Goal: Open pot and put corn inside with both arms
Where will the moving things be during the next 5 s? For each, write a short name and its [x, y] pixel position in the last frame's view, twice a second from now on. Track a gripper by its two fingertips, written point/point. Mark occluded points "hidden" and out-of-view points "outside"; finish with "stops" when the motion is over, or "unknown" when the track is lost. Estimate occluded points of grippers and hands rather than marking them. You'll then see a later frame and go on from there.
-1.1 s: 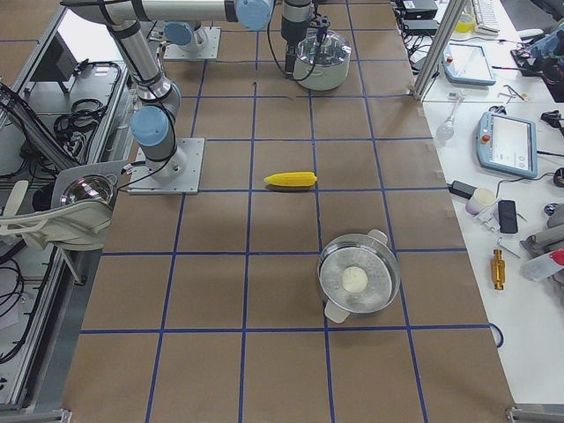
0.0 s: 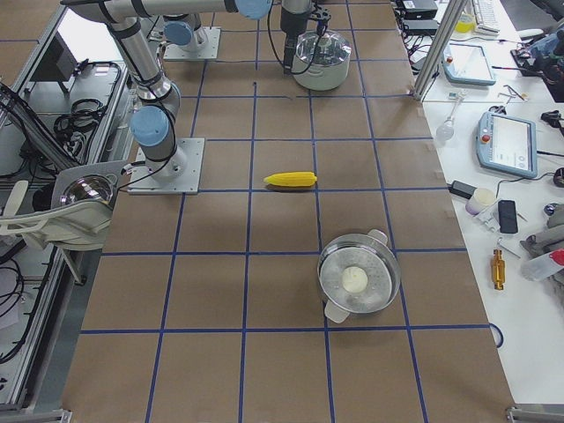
glass pot lid: [323, 47] [323, 47] [323, 47] [323, 47] [323, 47] [323, 47] [323, 45] [323, 43] [324, 39] [326, 8] [322, 3]
robot's left gripper: outside outside outside outside [319, 3]/[321, 14] [324, 24]/[326, 36] [323, 32]/[325, 44] [324, 37]/[325, 46] [325, 31]/[326, 37] outside/[328, 4] outside
robot's right gripper: [291, 57]/[287, 74] [291, 57]/[287, 74] [291, 57]/[288, 74] [292, 57]/[288, 74] [294, 62]/[290, 79] [306, 97]/[304, 116] [306, 140]/[305, 159] [295, 156]/[294, 175] [293, 165]/[294, 184] [292, 170]/[293, 188] [293, 175]/[293, 188]

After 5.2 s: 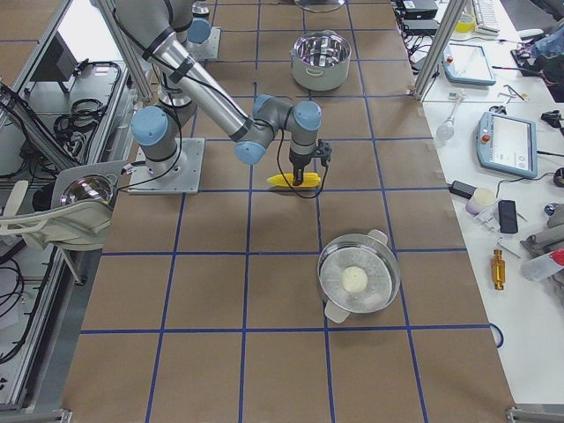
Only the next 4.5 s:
yellow corn cob: [294, 180] [314, 152] [328, 98] [337, 49] [332, 43] [328, 49] [325, 56] [323, 60] stops
glass pot lid: [321, 1] [316, 18] [313, 24] stops
robot's left gripper: outside [317, 13]/[318, 18] [316, 19]/[317, 23] [314, 21]/[316, 25] [314, 18]/[316, 25] [319, 8]/[321, 17] outside outside outside outside
robot's right gripper: [295, 177]/[295, 186] [314, 156]/[314, 164] [333, 83]/[332, 88] [340, 47]/[339, 51] [331, 44]/[331, 48] [322, 45]/[323, 51] [322, 36]/[326, 48] [334, 38]/[335, 52] [322, 60]/[321, 76] [303, 66]/[301, 83]

